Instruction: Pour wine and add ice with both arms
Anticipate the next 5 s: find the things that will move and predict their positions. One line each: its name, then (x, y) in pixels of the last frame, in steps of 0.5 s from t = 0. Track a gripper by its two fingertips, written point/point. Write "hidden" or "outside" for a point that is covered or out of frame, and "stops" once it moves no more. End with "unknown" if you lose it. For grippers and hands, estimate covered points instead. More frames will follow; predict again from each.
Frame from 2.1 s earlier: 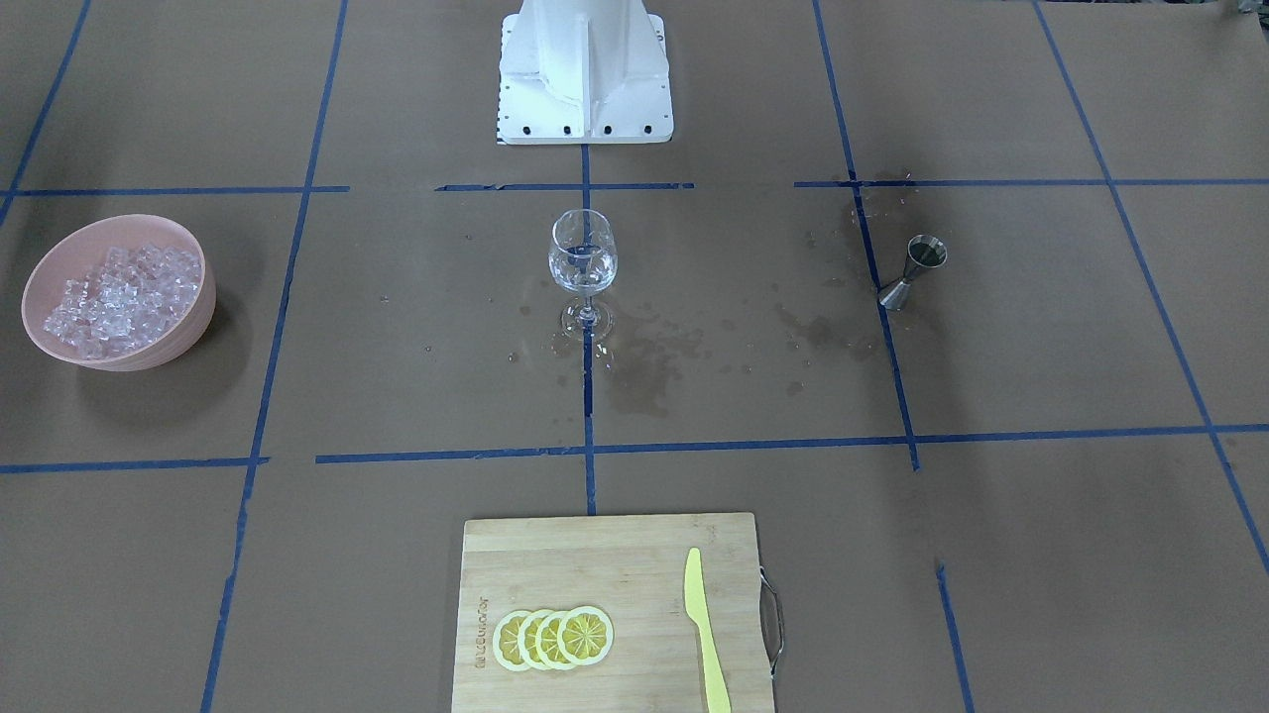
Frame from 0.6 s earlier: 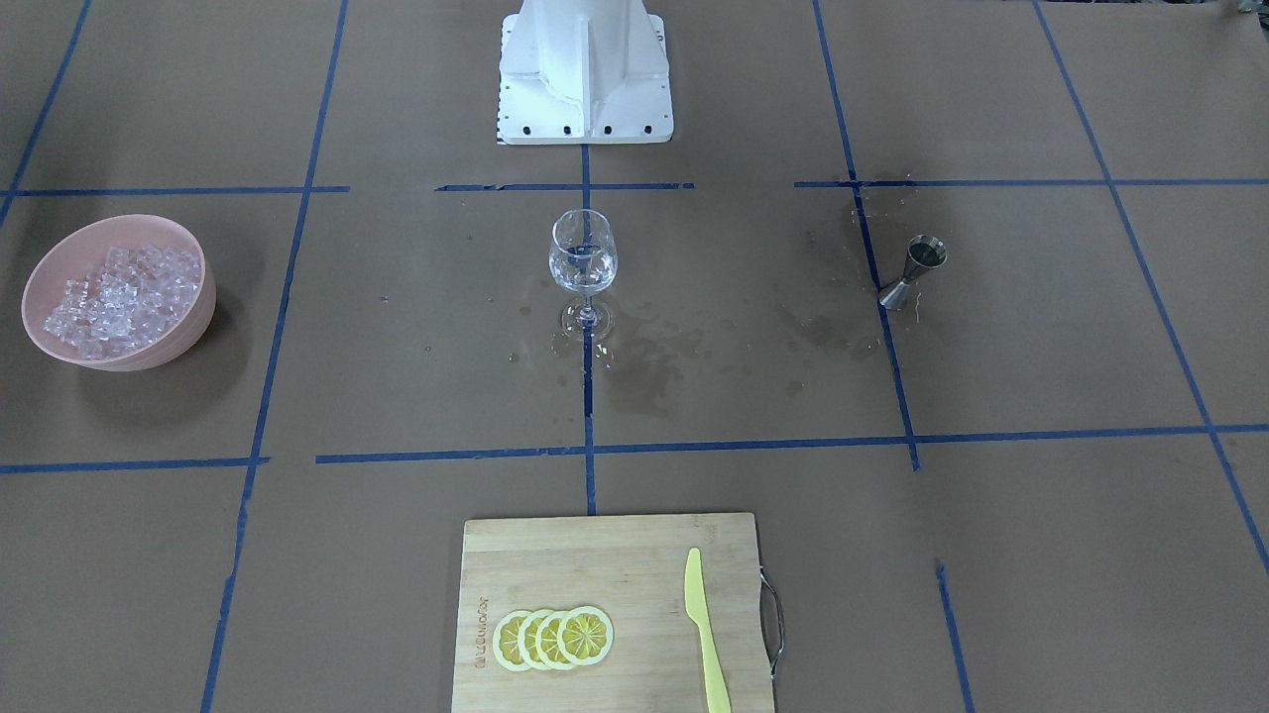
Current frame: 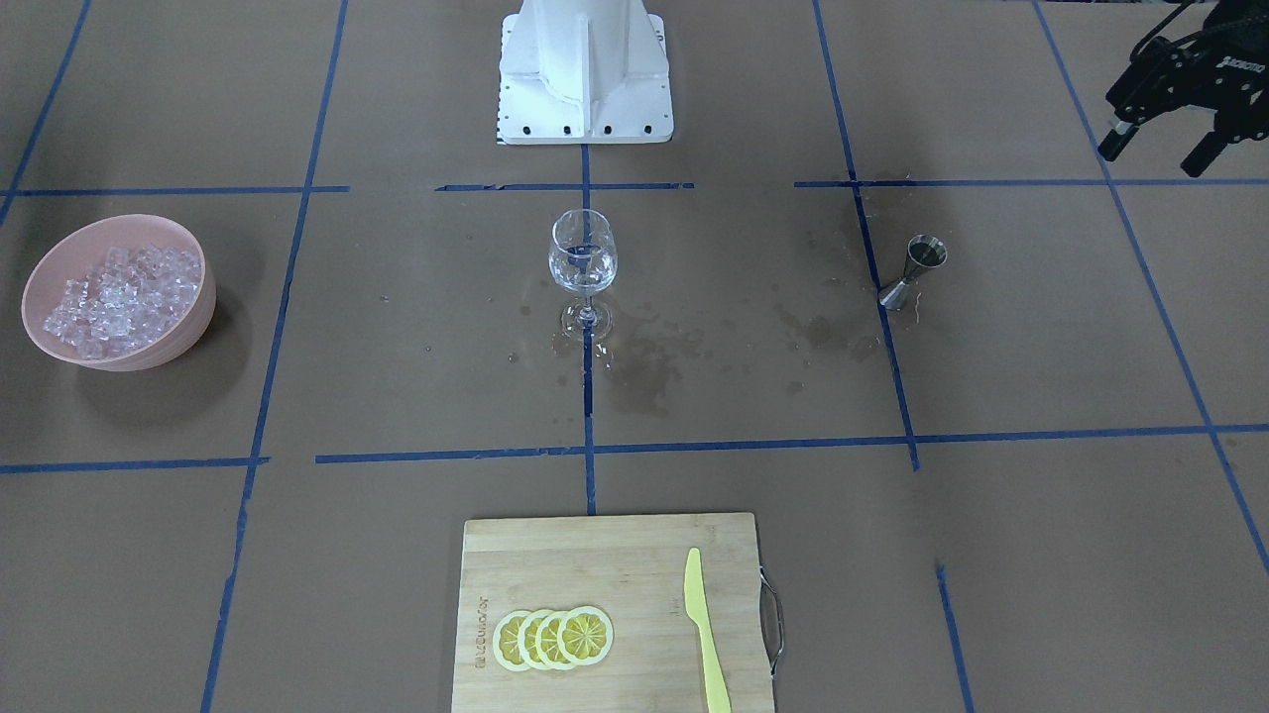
robot's left gripper: (1187, 172)/(1109, 157) (1099, 169)/(1026, 159) (1013, 163)/(946, 158) (953, 163)/(890, 163) (946, 172)/(886, 178) (946, 210)/(885, 218) (936, 242)/(876, 250) (926, 258)/(867, 266) (934, 263)/(877, 271) (929, 271)/(875, 280) (933, 278)/(883, 286)
robot's right gripper: outside outside outside outside outside outside outside outside outside (6, 195)/outside (30, 193)/outside

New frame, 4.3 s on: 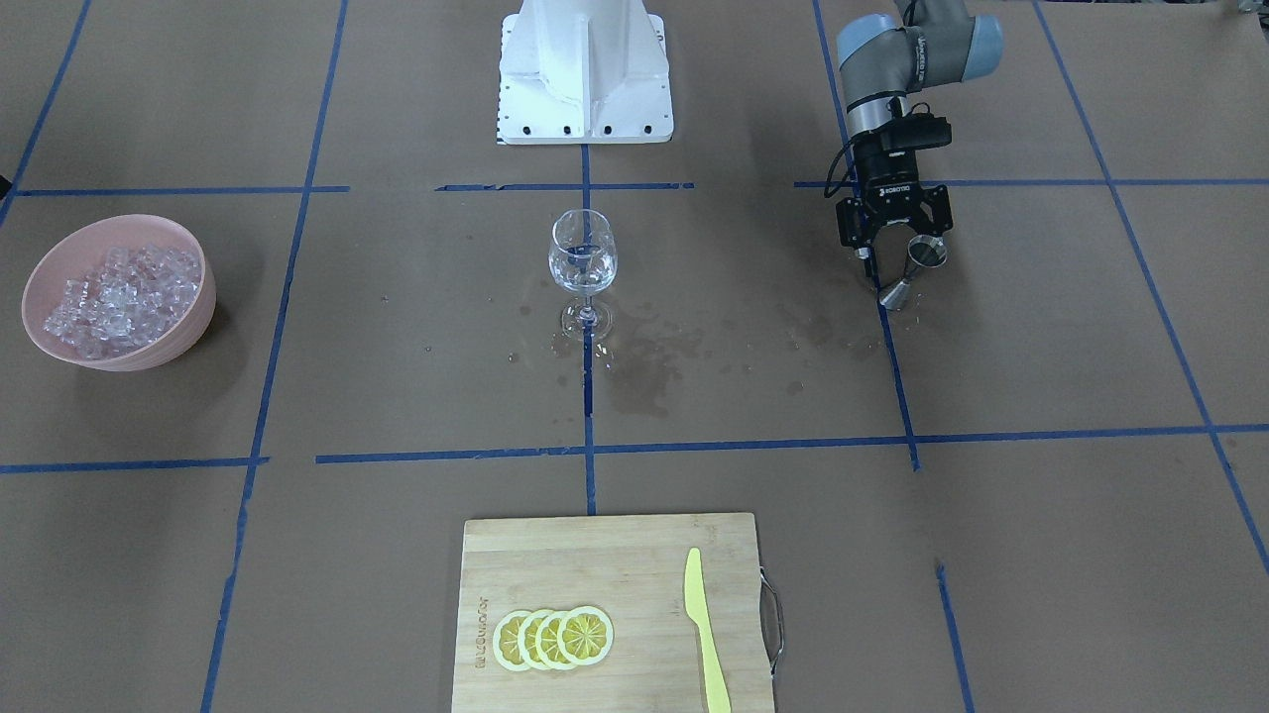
robot's left gripper: (930, 269)/(875, 277) (931, 276)/(880, 284) (932, 280)/(886, 288) (926, 285)/(894, 291) (925, 287)/(897, 292) (924, 290)/(904, 294) (921, 291)/(907, 294) (929, 294)/(914, 297) (917, 305)/(902, 307) (904, 292)/(887, 293) (918, 288)/(899, 289)
robot's right gripper: (4, 196)/outside (18, 194)/outside (49, 193)/outside (52, 193)/outside (51, 193)/outside (51, 193)/outside (51, 194)/outside (52, 194)/outside (55, 193)/outside (73, 202)/outside (98, 210)/(12, 210)

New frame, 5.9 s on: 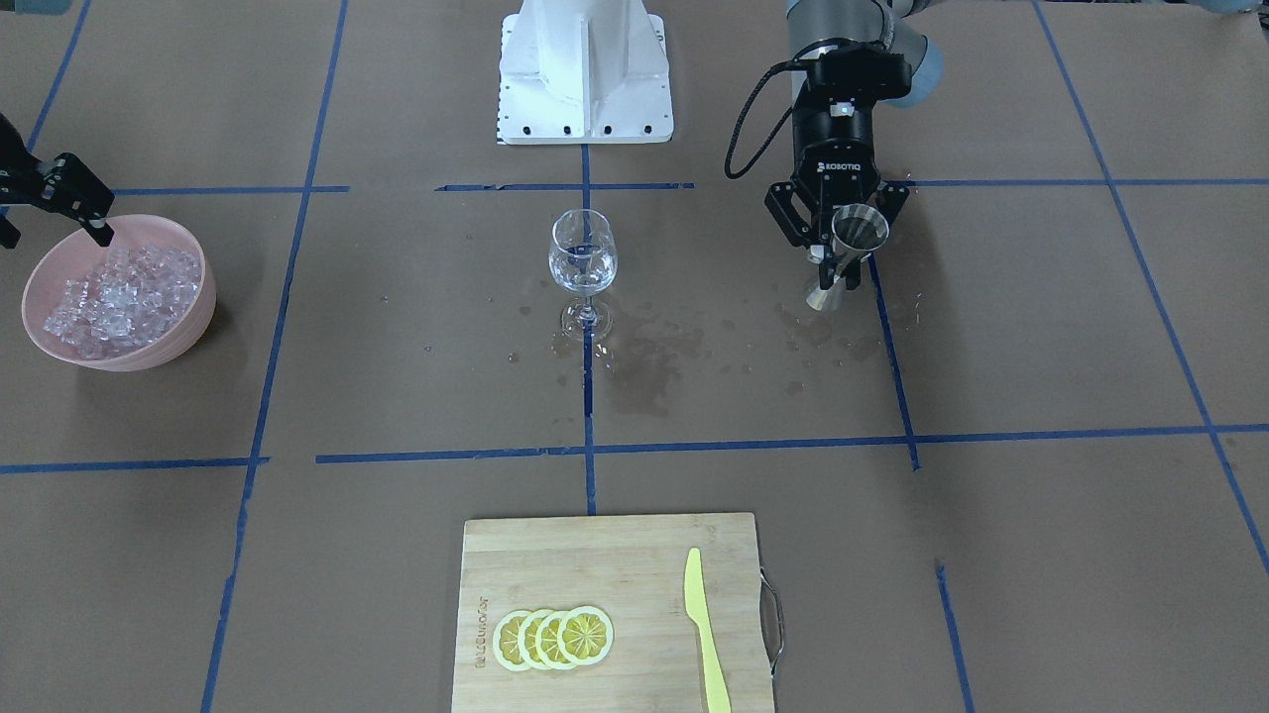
steel jigger: (847, 255) (798, 239) (749, 223) (693, 198) (677, 192) (665, 188) (647, 189) (637, 191) (645, 196) (651, 201) (655, 203)
robot's left gripper: (854, 286)/(833, 286) (806, 273)/(784, 272) (757, 258)/(735, 256) (700, 233)/(680, 230) (686, 220)/(668, 218) (678, 217)/(662, 218) (651, 211)/(637, 213) (646, 209)/(635, 213) (657, 218)/(647, 223) (663, 220)/(655, 226) (666, 220)/(660, 228)

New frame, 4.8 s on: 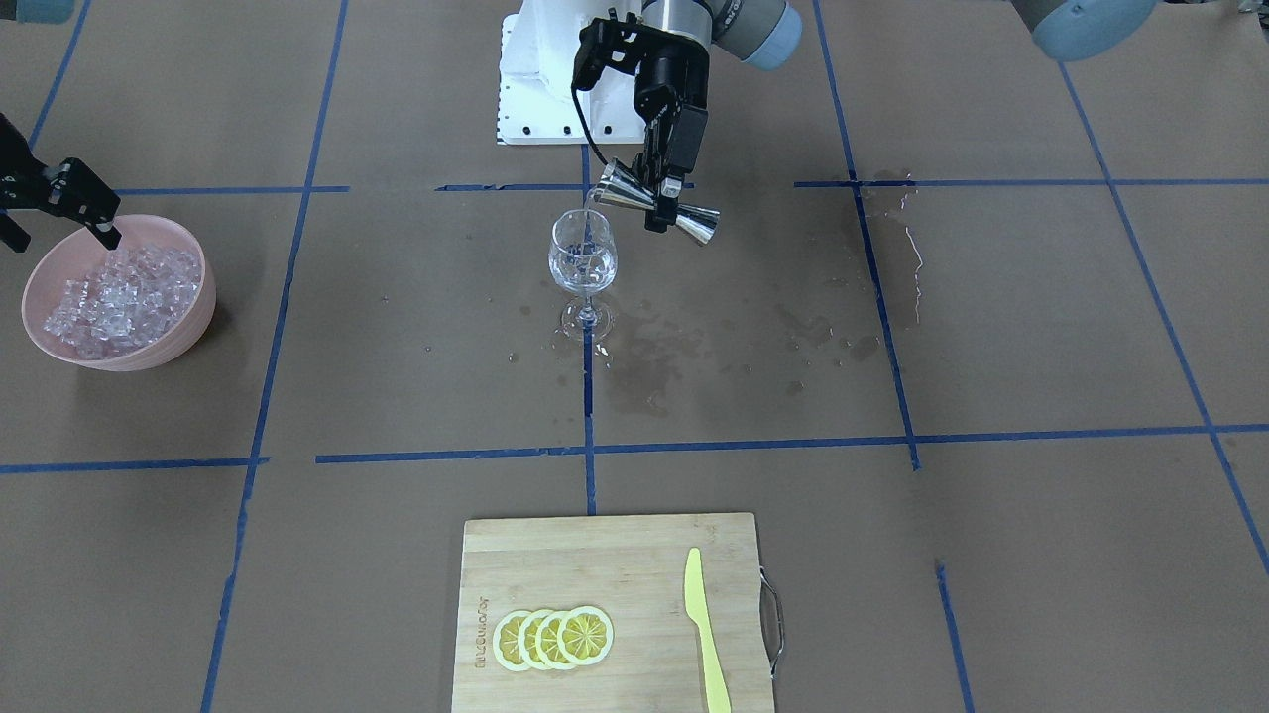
steel jigger: (654, 204) (657, 201) (659, 198) (661, 194) (662, 189) (674, 187) (692, 196) (719, 211) (767, 229) (840, 225) (917, 217)
robot's left gripper: (665, 222)/(658, 229) (667, 215)/(663, 224) (669, 210)/(668, 220) (663, 210)/(663, 220) (669, 204)/(665, 214) (688, 201)/(676, 211) (704, 226)/(686, 230) (723, 242)/(702, 241) (774, 265)/(754, 263) (859, 262)/(838, 260) (923, 249)/(902, 247)

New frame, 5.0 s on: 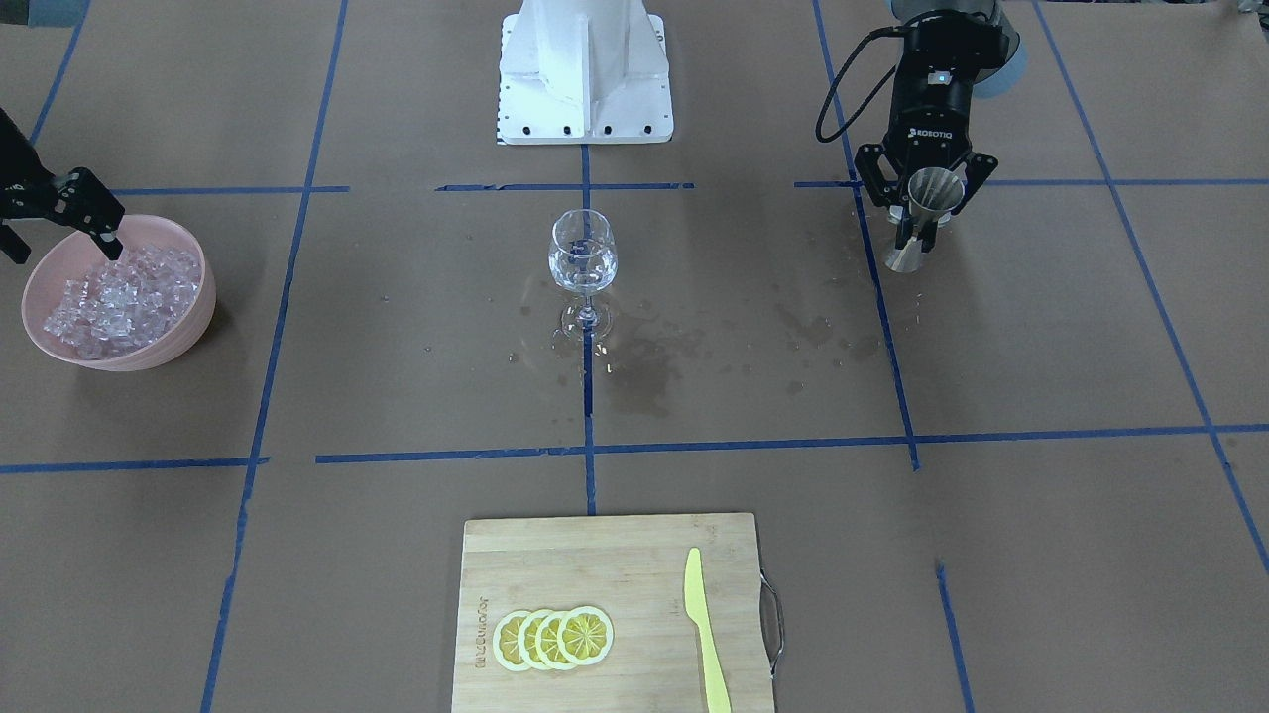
steel jigger: (924, 216) (931, 216) (940, 218) (952, 227) (960, 232) (960, 233) (959, 234) (959, 235) (958, 235) (958, 240) (961, 253)
clear ice cube: (115, 295) (115, 295) (115, 295) (115, 295) (115, 295) (115, 295) (115, 295) (115, 295) (115, 295) (109, 290) (90, 272)
robot's left gripper: (925, 249)/(904, 246) (936, 249)/(915, 247) (939, 250)/(918, 248) (951, 257)/(931, 255) (961, 266)/(941, 264) (961, 267)/(942, 266) (961, 267)/(941, 266) (960, 268)/(940, 266) (958, 268)/(939, 266) (959, 270)/(939, 269) (962, 285)/(943, 283)
robot's right gripper: (116, 256)/(30, 259) (113, 272)/(31, 277) (140, 279)/(61, 284) (156, 290)/(78, 295) (153, 294)/(75, 298) (150, 296)/(77, 299) (145, 298)/(93, 300) (141, 297)/(102, 299) (131, 297)/(110, 298) (129, 291)/(112, 292) (110, 273)/(92, 274)

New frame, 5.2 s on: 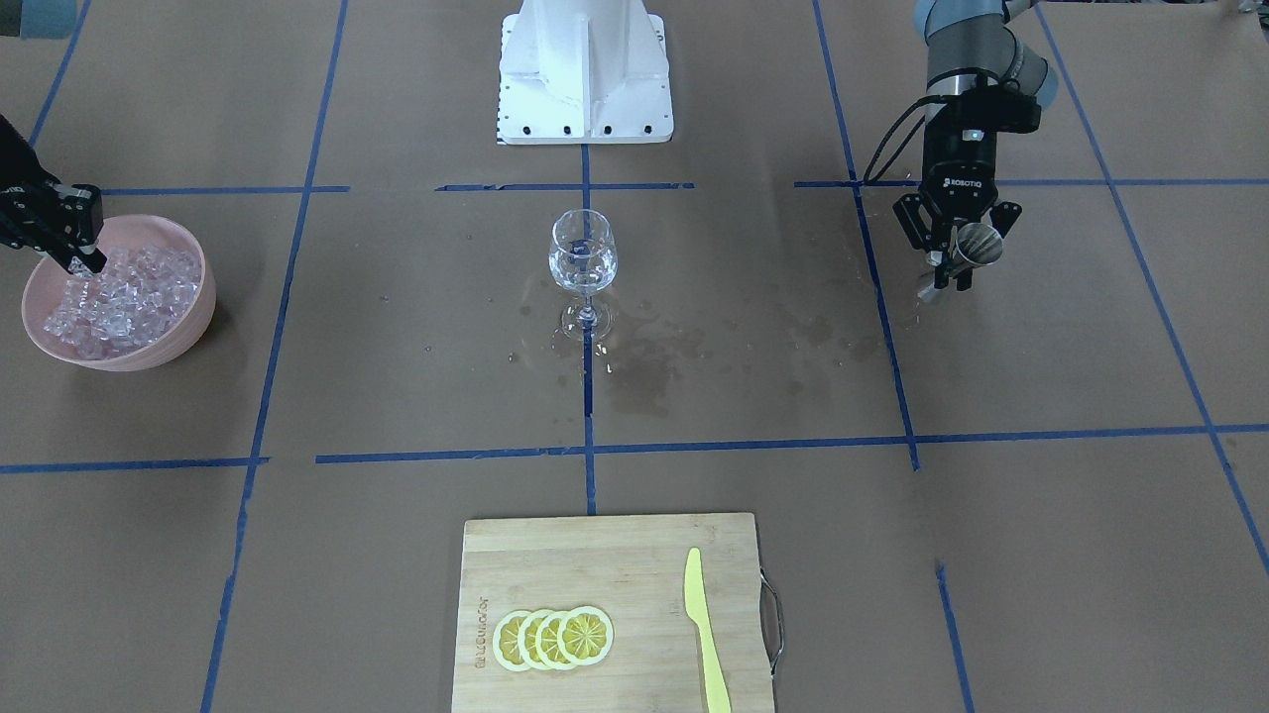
steel jigger: (962, 257) (955, 263) (945, 262) (936, 261) (926, 260) (921, 262) (918, 266) stops
clear ice cube: (83, 265) (73, 255) (78, 248) (85, 243) (92, 237) (104, 237) (121, 238) (139, 238) (152, 237) (160, 236) (165, 236)
robot's left gripper: (961, 289)/(943, 288) (954, 292)/(937, 291) (938, 288)/(922, 287) (938, 284)/(922, 283) (925, 285)/(910, 284) (920, 287)/(905, 287) (923, 288)/(903, 288) (928, 288)/(898, 287) (940, 280)/(875, 277) (936, 280)/(872, 275) (954, 266)/(890, 259)
robot's right gripper: (100, 268)/(82, 269) (88, 258)/(70, 260) (105, 240)/(87, 243) (111, 234)/(93, 239) (113, 233)/(96, 239) (124, 235)/(106, 241) (142, 236)/(125, 243) (161, 235)/(144, 242) (172, 234)/(155, 242) (180, 233)/(163, 241) (195, 231)/(178, 239)

